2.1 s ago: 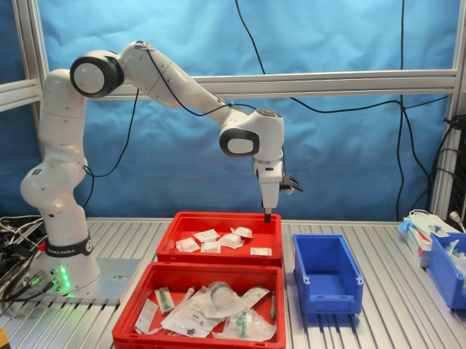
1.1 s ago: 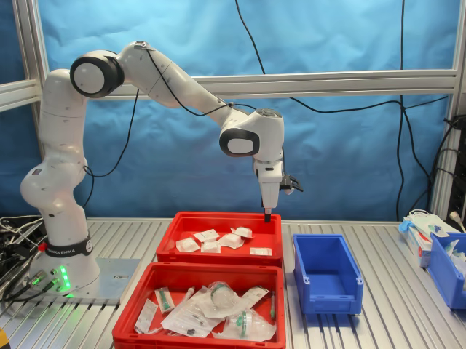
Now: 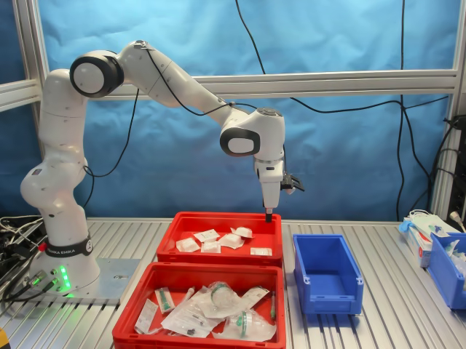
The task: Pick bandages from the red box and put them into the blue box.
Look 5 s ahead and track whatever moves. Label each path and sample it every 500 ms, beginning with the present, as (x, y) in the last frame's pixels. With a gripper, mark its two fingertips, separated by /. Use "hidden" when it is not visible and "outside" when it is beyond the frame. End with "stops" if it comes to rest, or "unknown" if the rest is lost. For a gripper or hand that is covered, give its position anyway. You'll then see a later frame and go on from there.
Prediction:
gripper: (269, 217)/(267, 204) (271, 210)/(268, 196) (262, 211)/(260, 198) (249, 214)/(245, 201) (251, 217)/(247, 205) (252, 222)/(248, 209) (252, 225)/(248, 213) (250, 233)/(247, 220) (252, 241)/(250, 227) stops

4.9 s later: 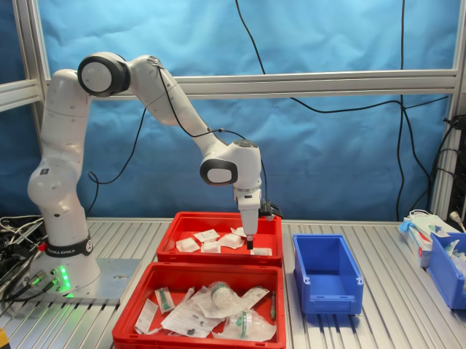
gripper: (251, 244)/(249, 231) (251, 243)/(249, 230) (251, 242)/(248, 228) (249, 242)/(246, 229) (245, 243)/(242, 229) (247, 247)/(244, 234) (244, 252)/(242, 239) (245, 254)/(243, 240) (245, 255)/(243, 241) (245, 255)/(243, 242) (251, 257)/(249, 244)

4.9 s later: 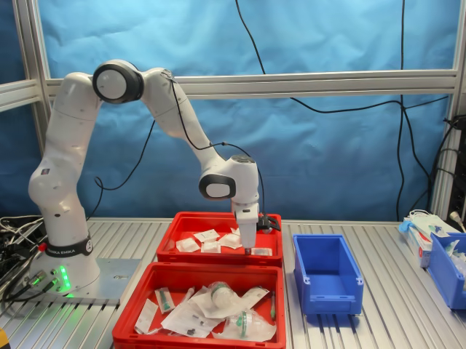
gripper: (250, 257)/(248, 244) (255, 256)/(252, 243) (261, 256)/(258, 243) (266, 256)/(263, 242) (267, 256)/(264, 243) (268, 256)/(265, 243) (270, 256)/(267, 243) (271, 256)/(268, 243) (271, 257)/(267, 244) (272, 257)/(268, 244) (273, 254)/(269, 241)

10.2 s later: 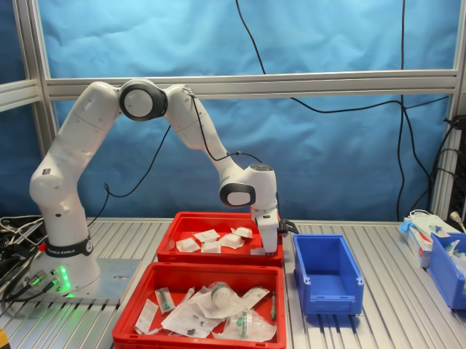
white packaged bandage: (261, 252) (261, 251) (261, 250) (262, 243) (262, 229) (258, 207) (272, 204) (294, 205) (310, 220) (312, 233) (314, 241)
gripper: (270, 260)/(266, 247) (269, 257)/(266, 249) (269, 253)/(268, 250) (269, 248)/(269, 245) (269, 231)/(268, 228) (266, 207)/(265, 205) (277, 204)/(277, 201) (302, 203)/(301, 201) (317, 218)/(317, 216) (320, 234)/(319, 231) (320, 240)/(320, 237)

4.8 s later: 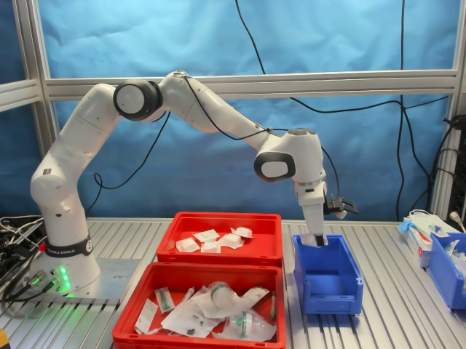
white packaged bandage: (314, 240) (315, 242) (324, 266) (329, 280) stops
gripper: (320, 238)/(319, 236) (320, 240)/(320, 237) (320, 240)/(320, 237) (320, 243)/(321, 234) (320, 243)/(321, 229) (305, 223)/(306, 209) (269, 220)/(269, 207) (250, 229)/(251, 215) (248, 230)/(248, 217) (248, 231)/(248, 217) (258, 223)/(259, 209)

